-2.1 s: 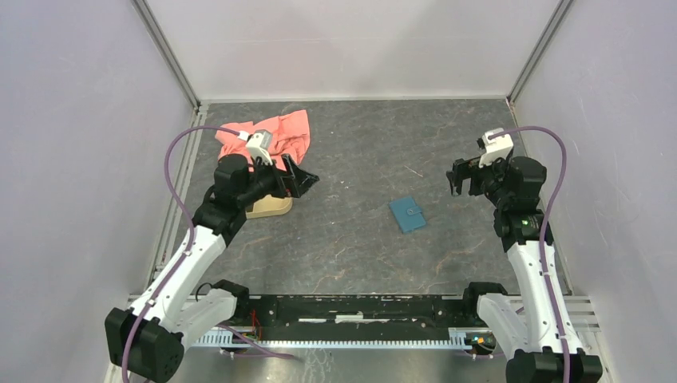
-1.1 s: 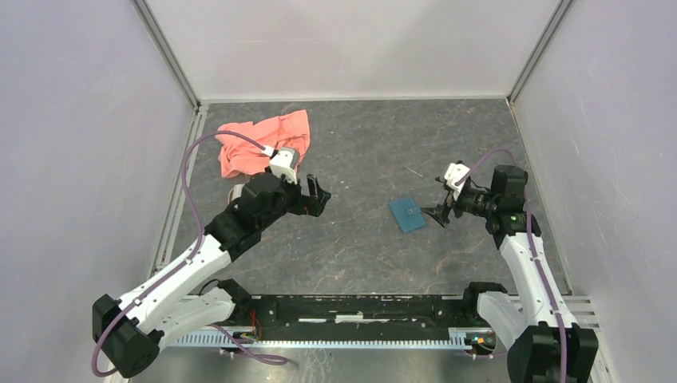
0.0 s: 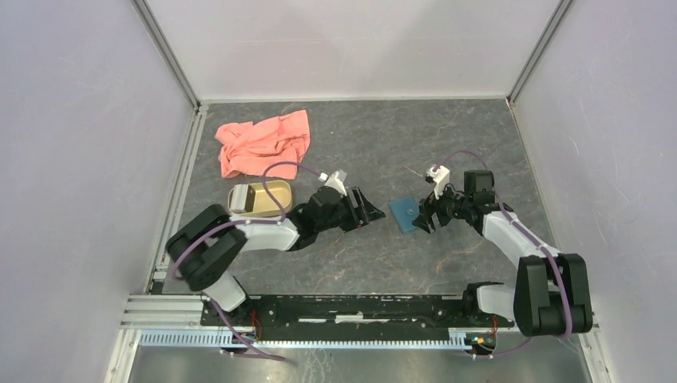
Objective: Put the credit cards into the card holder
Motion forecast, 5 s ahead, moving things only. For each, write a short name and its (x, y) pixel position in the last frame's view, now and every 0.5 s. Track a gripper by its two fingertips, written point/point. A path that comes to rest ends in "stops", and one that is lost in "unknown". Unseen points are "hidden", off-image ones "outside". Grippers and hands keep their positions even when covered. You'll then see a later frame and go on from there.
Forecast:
blue card holder: (407, 215) (407, 215) (405, 215) (401, 215) (396, 215) (397, 219) (396, 227) (396, 228) (391, 232) (381, 232) (375, 230)
robot's left gripper: (369, 219)/(383, 214) (383, 221)/(396, 214) (392, 215)/(402, 209) (400, 211)/(406, 207) (390, 211)/(390, 211) (387, 221)/(387, 221) (389, 222)/(389, 222) (392, 223)/(392, 223) (386, 227)/(386, 227) (365, 224)/(366, 224) (351, 220)/(367, 215)
robot's right gripper: (413, 221)/(427, 205) (419, 218)/(424, 214) (419, 218)/(422, 216) (420, 217)/(422, 216) (413, 215)/(421, 203) (399, 227)/(404, 212) (395, 231)/(400, 218) (396, 230)/(400, 220) (399, 224)/(399, 224) (400, 220)/(400, 220) (395, 226)/(395, 226)

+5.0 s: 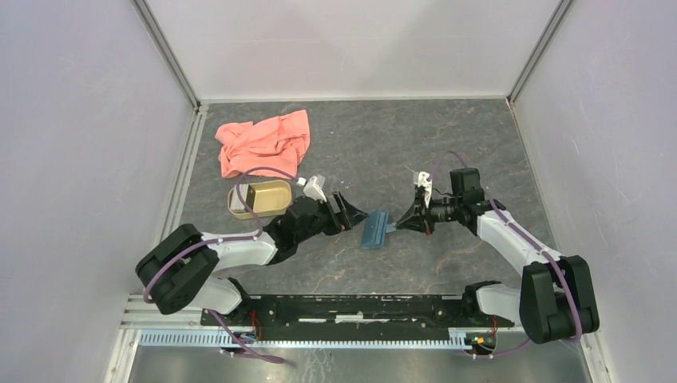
blue card holder: (376, 230) (374, 237) (368, 235) (362, 225) (369, 225) (359, 227) (361, 228) (368, 224) stops
robot's left gripper: (351, 220)/(367, 215) (356, 227)/(374, 225) (364, 228)/(364, 228) (343, 229)/(343, 229) (345, 231)/(346, 231) (343, 224)/(349, 224) (363, 218)/(369, 218) (374, 217)/(379, 217) (370, 219)/(374, 219) (362, 223)/(365, 223) (359, 213)/(366, 213)
robot's right gripper: (396, 225)/(396, 225) (395, 228)/(395, 228) (395, 226)/(395, 226) (394, 207)/(394, 207) (411, 212)/(421, 200) (387, 217)/(389, 199) (385, 223)/(385, 213) (386, 223)/(386, 222) (393, 224)/(393, 224) (389, 228)/(389, 227) (379, 233)/(379, 231)

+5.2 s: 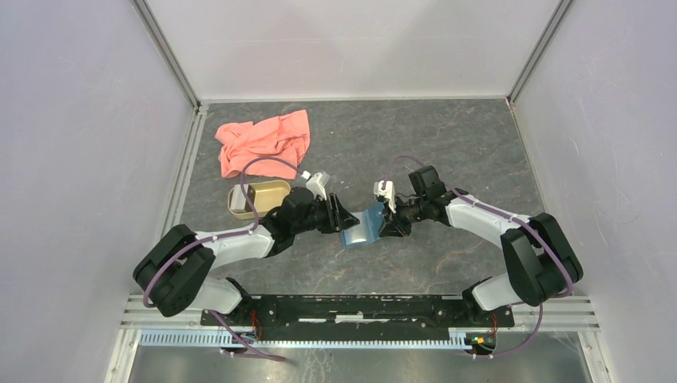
robot's left gripper: (349, 221)/(358, 220) (342, 224)/(355, 223) (344, 220)/(357, 219) (347, 219)/(360, 219) (347, 216)/(360, 216) (348, 214)/(361, 213) (349, 216)/(362, 216) (358, 213)/(369, 213) (344, 213)/(358, 213) (352, 215)/(364, 215) (365, 214)/(373, 213)

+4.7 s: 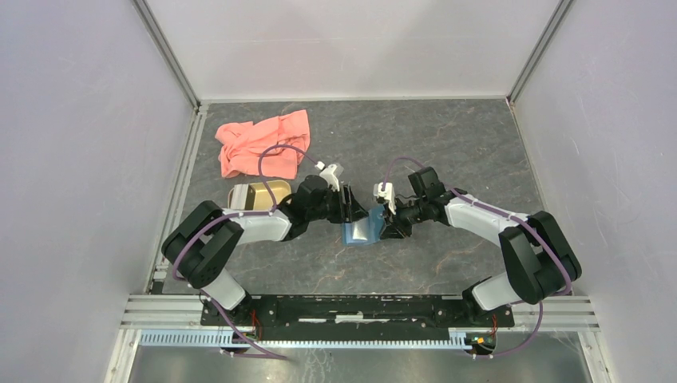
robot's left gripper: (356, 213)/(367, 214) (372, 220)/(379, 219) (379, 227)/(383, 226) (378, 228)/(382, 227) (379, 227)/(383, 226) (379, 225)/(383, 224) (380, 226)/(383, 225) (375, 222)/(378, 220) (376, 218)/(379, 217) (370, 217)/(375, 217) (364, 206)/(371, 206)

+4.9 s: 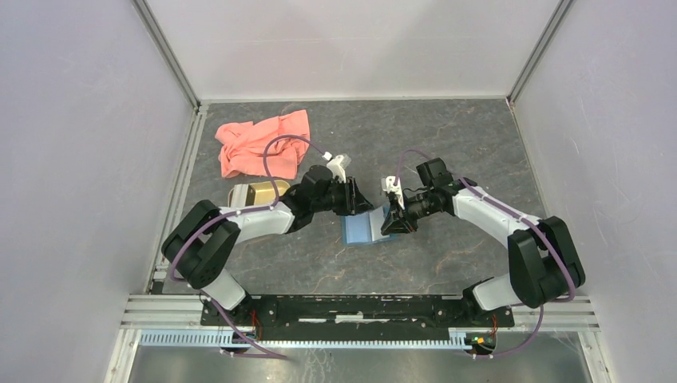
robot's left gripper: (365, 206)/(372, 206) (325, 177)/(349, 182) (261, 175)/(289, 175) (234, 188)/(262, 192) (236, 191)/(256, 194) (228, 194)/(251, 199) (227, 195)/(248, 198) stops
robot's right gripper: (382, 232)/(381, 229) (379, 227)/(379, 224) (379, 218)/(379, 217) (386, 221)/(386, 221) stops

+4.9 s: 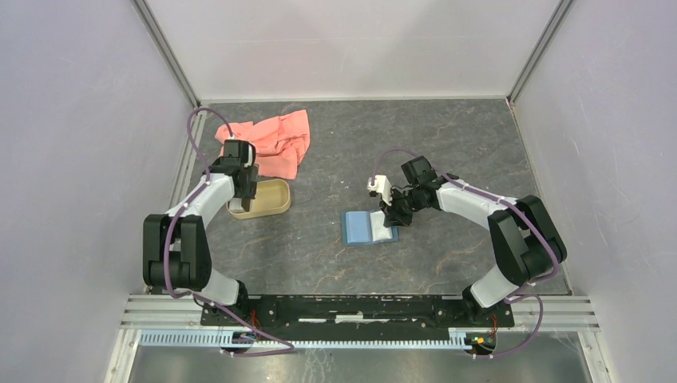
black credit card: (246, 198) (244, 198) (243, 197) (241, 197) (242, 195) (273, 177) (329, 193) (358, 198) (372, 198) (374, 198) (376, 209)
robot's left gripper: (226, 194)/(244, 195) (233, 194)/(242, 195) (238, 193)/(240, 193) (241, 193)/(241, 193) (244, 191)/(244, 191) (272, 175)/(272, 175) (328, 190)/(328, 190) (359, 195)/(359, 195) (371, 194)/(371, 194) (376, 193)/(376, 193) (341, 176)/(357, 182)
robot's right gripper: (385, 224)/(385, 224) (384, 224)/(384, 224) (385, 225)/(385, 225) (384, 225)/(384, 225) (384, 227)/(384, 226) (382, 229)/(383, 228) (380, 228)/(380, 226) (383, 216)/(382, 206) (379, 209)/(379, 202) (379, 202)/(379, 202) (381, 209)/(381, 209)

